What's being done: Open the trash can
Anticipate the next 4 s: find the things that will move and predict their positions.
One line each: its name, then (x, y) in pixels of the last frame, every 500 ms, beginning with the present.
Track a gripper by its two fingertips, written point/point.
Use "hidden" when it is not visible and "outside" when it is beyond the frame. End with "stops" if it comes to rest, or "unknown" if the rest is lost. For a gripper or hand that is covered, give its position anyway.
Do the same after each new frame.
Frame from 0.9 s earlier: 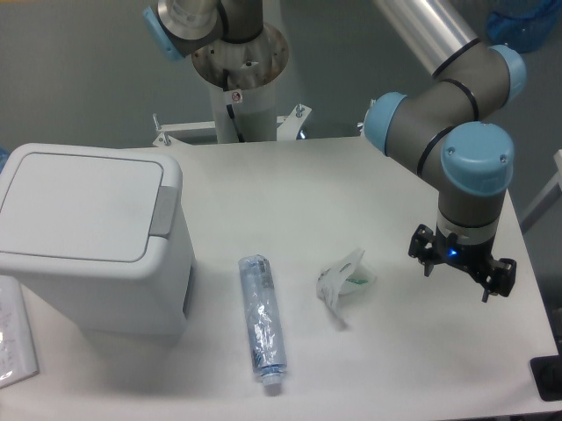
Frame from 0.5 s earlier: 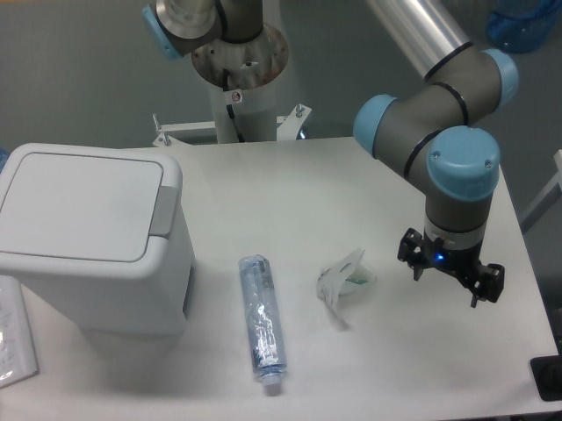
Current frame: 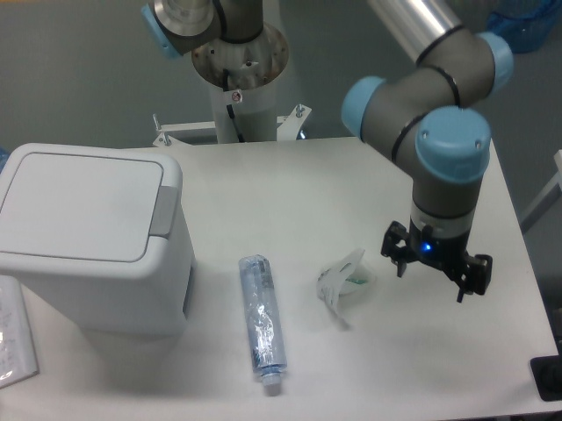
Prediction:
white trash can lid: (80, 207) (80, 207) (80, 207) (80, 207) (80, 207) (80, 207) (20, 173) (12, 175) (12, 177)
gripper: (459, 295)/(404, 272) (398, 274)/(337, 255) (296, 255)/(229, 235) (233, 231)/(173, 208) (232, 236)/(172, 213) (232, 237)/(172, 214) (231, 237)/(171, 214) (231, 238)/(171, 214) (271, 247)/(207, 228)

